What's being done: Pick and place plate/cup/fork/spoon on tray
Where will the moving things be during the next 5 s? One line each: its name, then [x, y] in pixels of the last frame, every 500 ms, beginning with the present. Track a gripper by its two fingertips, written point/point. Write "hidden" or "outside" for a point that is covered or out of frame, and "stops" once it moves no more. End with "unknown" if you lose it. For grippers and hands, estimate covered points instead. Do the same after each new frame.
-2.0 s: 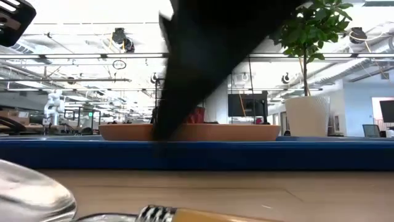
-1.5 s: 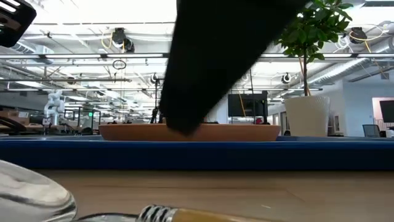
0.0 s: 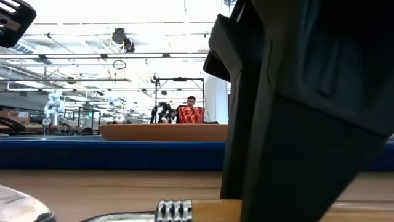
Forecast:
metal spoon with wooden handle: [191, 211] [192, 192] [175, 75] hidden [202, 6] [191, 11] [189, 10] [177, 15] [164, 21] [134, 27] [91, 88]
robot's left gripper: outside outside outside outside outside outside outside outside outside [134, 2]/[134, 2] [113, 66]/[112, 65]
robot's right gripper: [250, 206]/[245, 201] [218, 176]/[215, 172] outside outside [200, 2]/outside [201, 12]/[203, 11] [197, 15]/[198, 13] [193, 13]/[196, 10] outside outside [223, 8]/[231, 1]

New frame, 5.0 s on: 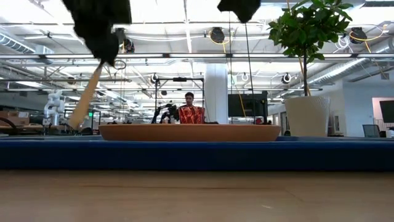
metal spoon with wooden handle: [91, 88] [87, 97] [83, 106] [81, 111] hidden hidden hidden hidden hidden hidden hidden
orange plate: [190, 133] [184, 133] [178, 133] [174, 133] stops
robot's left gripper: [113, 66]/[112, 65] [117, 75]/[116, 74] [113, 91]/[113, 89] [115, 106]/[114, 104] [117, 110]/[116, 107] [124, 101]/[121, 100] [139, 113]/[130, 116] [125, 134]/[114, 137] [115, 135]/[104, 138] [119, 131]/[108, 134] [154, 109]/[147, 112]
robot's right gripper: [223, 8]/[231, 1] [241, 32]/[248, 32] [243, 32]/[249, 32] [245, 31]/[251, 31] [245, 31]/[251, 31] [245, 32]/[251, 33] [246, 35]/[251, 36] [249, 44]/[254, 44] stops

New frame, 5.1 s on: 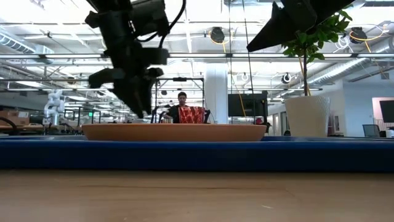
robot's left gripper: [150, 113]/[142, 117] [137, 132]/[127, 136] [130, 135]/[121, 140] [128, 136]/[118, 140] [137, 117]/[131, 120] [98, 115]/[88, 117] [72, 119]/[54, 118] [65, 133]/[44, 134] [61, 134]/[39, 136] [64, 141]/[42, 146] [55, 142]/[30, 148]

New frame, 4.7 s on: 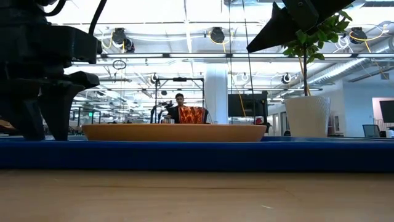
orange plate: [174, 133] [174, 133] [174, 133] [174, 133] [174, 133] [174, 133] [174, 133] [191, 133] [200, 133] stops
robot's left gripper: [60, 142]/[38, 147] [55, 142]/[30, 148] [55, 142]/[29, 148] [62, 136]/[36, 141] [67, 132]/[44, 137] [93, 115]/[80, 119] [108, 129]/[96, 134] [121, 128]/[111, 133] [128, 123]/[118, 129] [141, 41]/[140, 42] [141, 10]/[136, 7]
robot's right gripper: [248, 46]/[252, 47] [248, 46]/[252, 47] [248, 46]/[252, 47] [248, 46]/[252, 47] [248, 47]/[252, 47] [246, 47]/[251, 47] [246, 46]/[250, 46] [245, 45]/[250, 46] [240, 49]/[246, 49] [195, 24]/[200, 27] [188, 82]/[190, 80]

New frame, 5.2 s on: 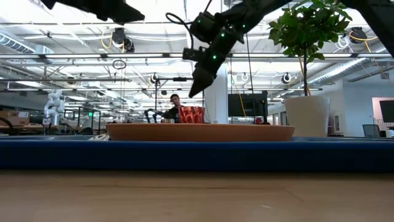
red textured cup: [191, 123] [191, 123] [197, 116] [203, 109] [221, 104] [257, 100] [263, 105] [269, 109] [273, 113] stops
robot's left gripper: [144, 18]/[139, 15] [144, 29]/[141, 27] [146, 34]/[142, 31] [146, 37]/[143, 34] [146, 38]/[143, 34] [146, 38]/[143, 34] [146, 40]/[143, 36] [146, 40]/[142, 36] [146, 40]/[142, 36] [146, 41]/[142, 36] [139, 66]/[140, 65]
robot's right gripper: [189, 95]/[191, 92] [191, 97]/[193, 96] [190, 106]/[192, 106] [195, 113]/[195, 113] [215, 83]/[215, 83] [252, 87]/[252, 87] [263, 90]/[263, 90] [266, 99]/[266, 99] [265, 98]/[265, 99] [261, 83]/[260, 86] [246, 29]/[246, 36]

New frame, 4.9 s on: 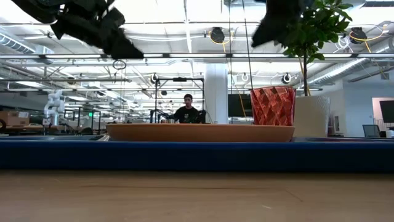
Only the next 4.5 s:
robot's left gripper: [144, 57]/[143, 55] [108, 81]/[114, 82] [83, 103]/[91, 105] [66, 120]/[73, 124] [64, 128]/[71, 131] [49, 139]/[57, 142] [59, 138]/[68, 139] [63, 138]/[72, 140] [62, 147]/[70, 148] [70, 146]/[70, 146]
robot's right gripper: [250, 35]/[250, 42] [250, 61]/[253, 61] [257, 55]/[261, 54] [254, 49]/[257, 48] stops

